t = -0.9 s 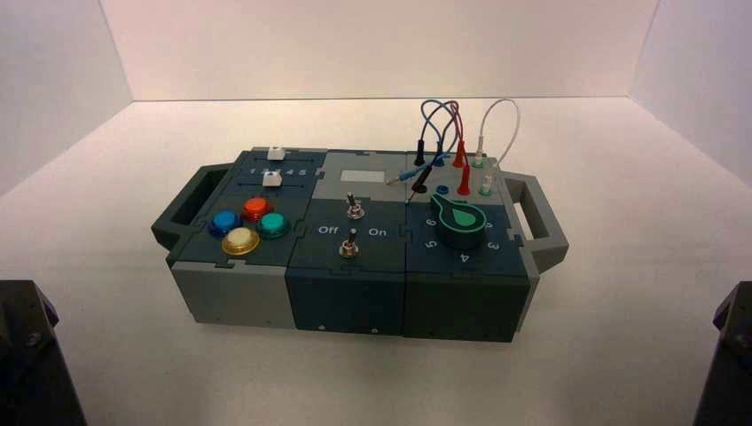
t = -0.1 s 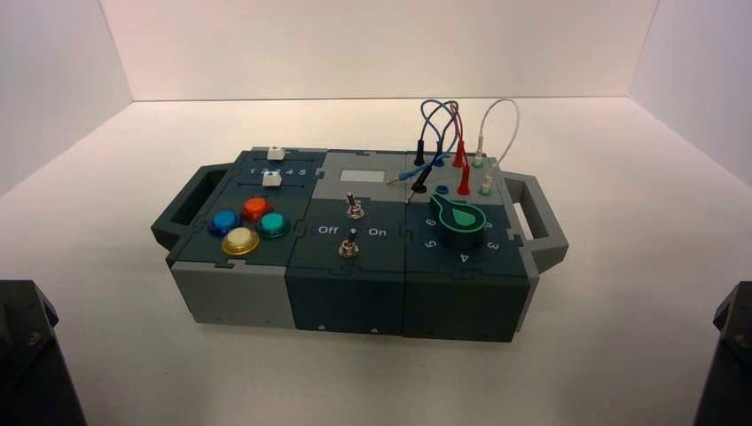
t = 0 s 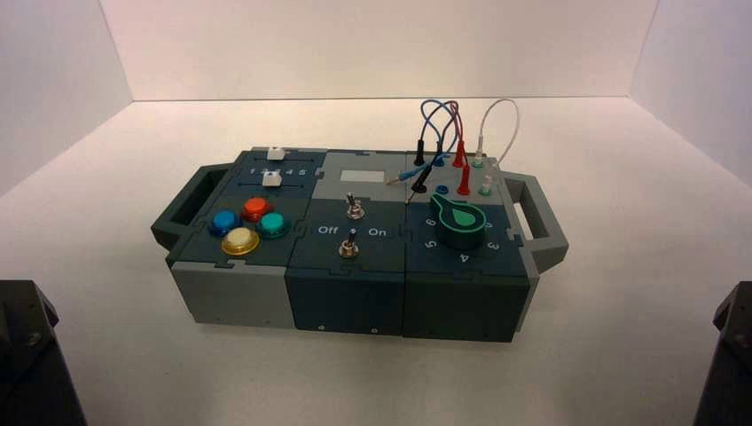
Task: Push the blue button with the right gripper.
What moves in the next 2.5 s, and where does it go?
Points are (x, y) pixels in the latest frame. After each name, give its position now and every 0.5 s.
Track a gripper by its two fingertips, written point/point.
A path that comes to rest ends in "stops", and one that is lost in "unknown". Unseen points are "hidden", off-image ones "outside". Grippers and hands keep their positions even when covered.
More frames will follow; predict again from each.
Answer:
right gripper: outside outside (358, 80)/(363, 81) (277, 151)/(282, 152) (235, 197)/(240, 198) (223, 211)/(229, 213)
left gripper: outside outside outside (115, 42)/(120, 35) (107, 54)/(111, 47) (108, 64)/(113, 57)

